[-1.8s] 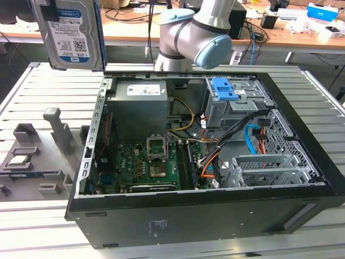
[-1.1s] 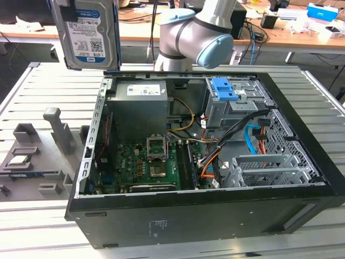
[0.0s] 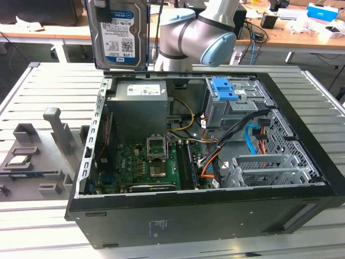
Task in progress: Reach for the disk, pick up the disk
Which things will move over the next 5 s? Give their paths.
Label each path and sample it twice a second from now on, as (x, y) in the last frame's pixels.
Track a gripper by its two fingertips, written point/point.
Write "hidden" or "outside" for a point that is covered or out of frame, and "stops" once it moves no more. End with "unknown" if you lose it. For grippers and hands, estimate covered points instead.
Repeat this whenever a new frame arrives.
hard disk in blue caddy: (119, 31) (137, 31) (153, 31) (169, 31) (172, 32) (174, 33) (177, 34) (178, 36) (179, 38) (179, 41) (180, 43)
black Robotiq gripper: (105, 22)/(106, 17) (123, 22)/(124, 17) (141, 23)/(141, 17) (157, 23)/(157, 18) (160, 24)/(160, 19) (163, 25)/(162, 20) (166, 26)/(165, 20) (166, 28)/(166, 22) (167, 31)/(166, 25) (167, 33)/(166, 27) (168, 36)/(167, 30)

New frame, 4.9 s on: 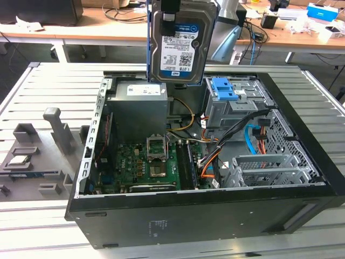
hard disk in blue caddy: (180, 43) (181, 45) (182, 49) (183, 53) (184, 57) (185, 61) (187, 66) (189, 70) (190, 75) (191, 80) (193, 85)
black Robotiq gripper: (168, 36)/(167, 29) (168, 38)/(167, 32) (169, 42)/(168, 36) (170, 47)/(169, 40) (171, 52)/(170, 45) (171, 57)/(170, 49) (172, 62)/(171, 54) (173, 67)/(172, 59) (174, 72)/(173, 63) (175, 78)/(174, 69) (176, 83)/(174, 73)

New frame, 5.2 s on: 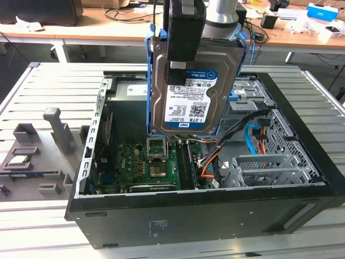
hard disk in blue caddy: (193, 86) (195, 91) (199, 96) (206, 101) (214, 107) (223, 112) (236, 115) (249, 118) (262, 121) (274, 122) (284, 123)
black Robotiq gripper: (176, 85)/(175, 75) (177, 90)/(175, 80) (181, 96)/(179, 85) (189, 102)/(186, 91) (197, 109)/(194, 98) (208, 115)/(204, 103) (223, 118)/(218, 106) (238, 121)/(232, 109) (253, 125)/(246, 112) (267, 127)/(260, 114) (278, 127)/(270, 114)

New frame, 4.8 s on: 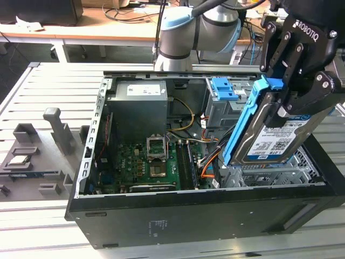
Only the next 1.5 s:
hard disk in blue caddy: (280, 122) (290, 123) (295, 123) (299, 124)
black Robotiq gripper: (274, 127)/(266, 114) (284, 128)/(276, 115) (290, 128)/(282, 115) (294, 128)/(286, 115)

